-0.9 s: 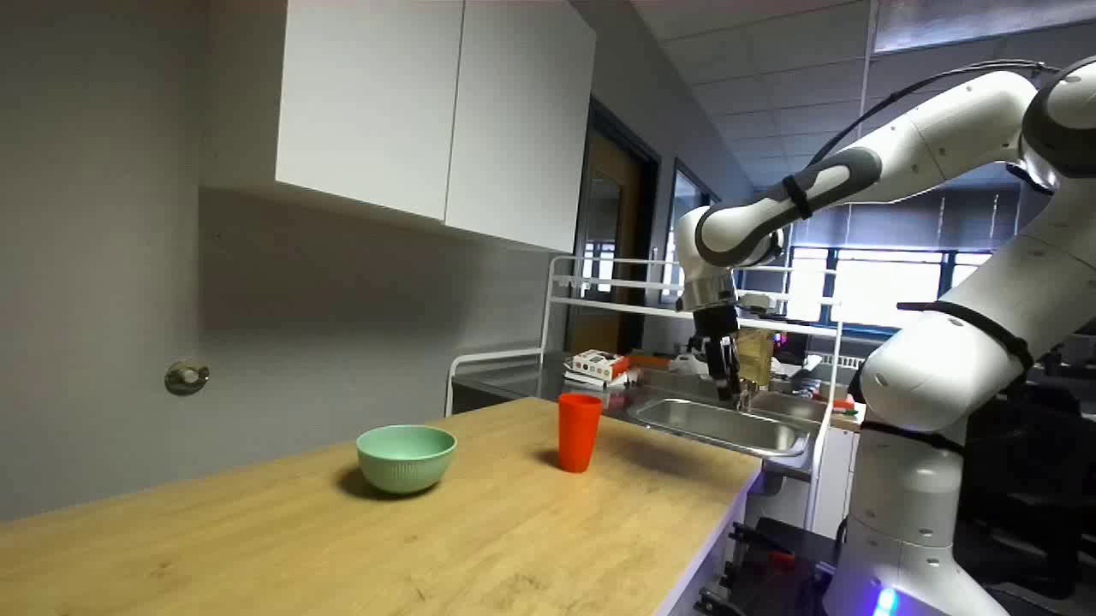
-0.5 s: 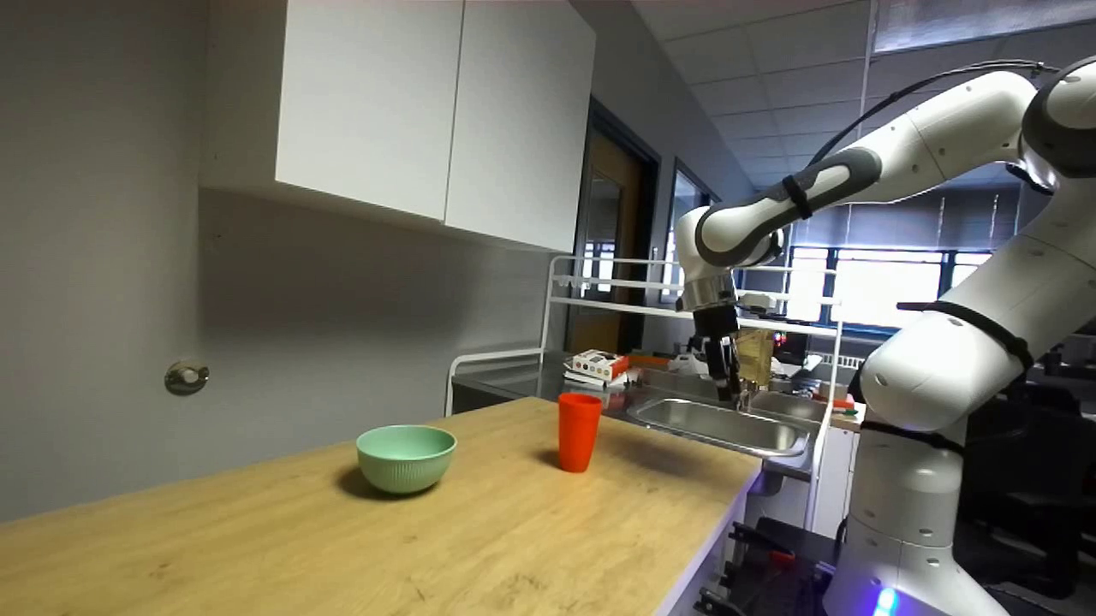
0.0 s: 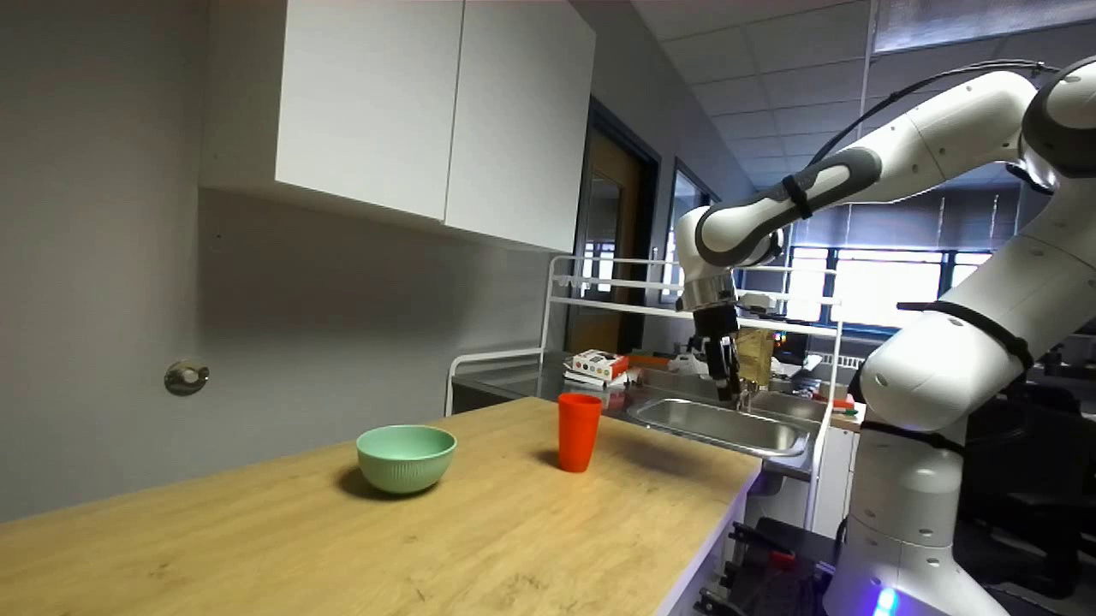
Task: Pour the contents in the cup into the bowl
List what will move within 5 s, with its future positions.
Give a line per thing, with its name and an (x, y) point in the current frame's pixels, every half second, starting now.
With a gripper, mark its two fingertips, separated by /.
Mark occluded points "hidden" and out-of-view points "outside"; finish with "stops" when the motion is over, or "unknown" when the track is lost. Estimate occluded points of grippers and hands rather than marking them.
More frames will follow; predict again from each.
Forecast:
red plastic cup: (579, 431) (579, 431) (579, 431) (579, 431) (579, 431) (579, 431) (581, 432) (573, 431) (554, 415) (534, 395) (501, 402)
gripper: (735, 392)/(727, 400) (734, 394)/(725, 401) (710, 396)/(692, 400) (671, 385)/(644, 387) (639, 383)/(607, 384) (624, 406)/(591, 409) (608, 423)/(593, 424) (590, 421)/(588, 421) (572, 404)/(570, 404) (557, 379)/(555, 379) (524, 379)/(521, 380)

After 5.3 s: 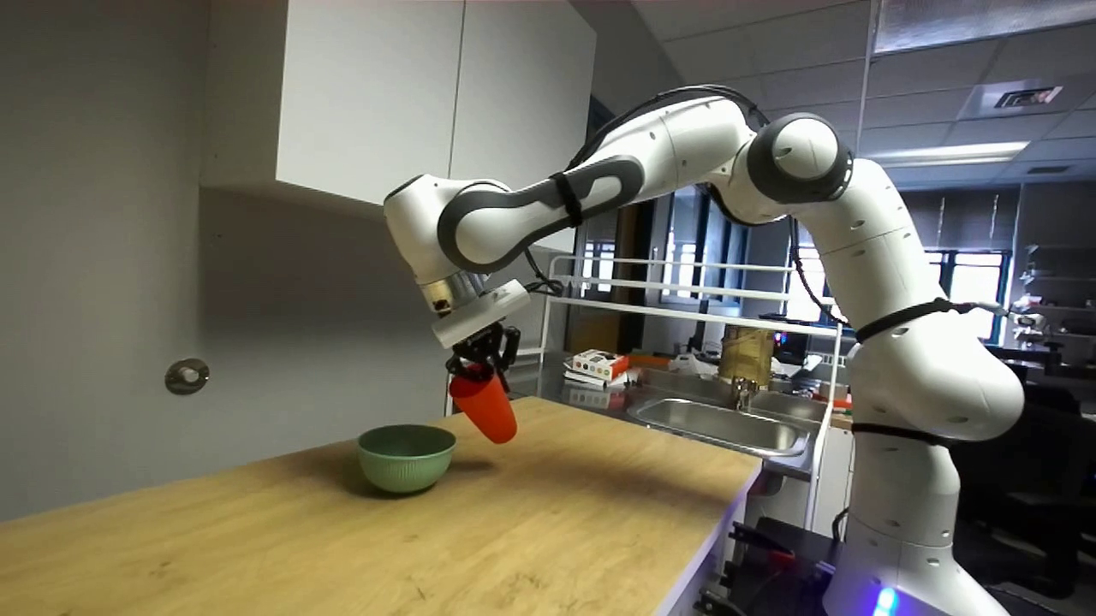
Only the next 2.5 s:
red plastic cup: (483, 406) (464, 398) (464, 387) (465, 376) (465, 365) (466, 354)
gripper: (506, 387)/(504, 389) (485, 378)/(483, 380) (479, 368)/(476, 370) (483, 364)/(481, 365) (481, 350)/(479, 351) (483, 340)/(481, 341)

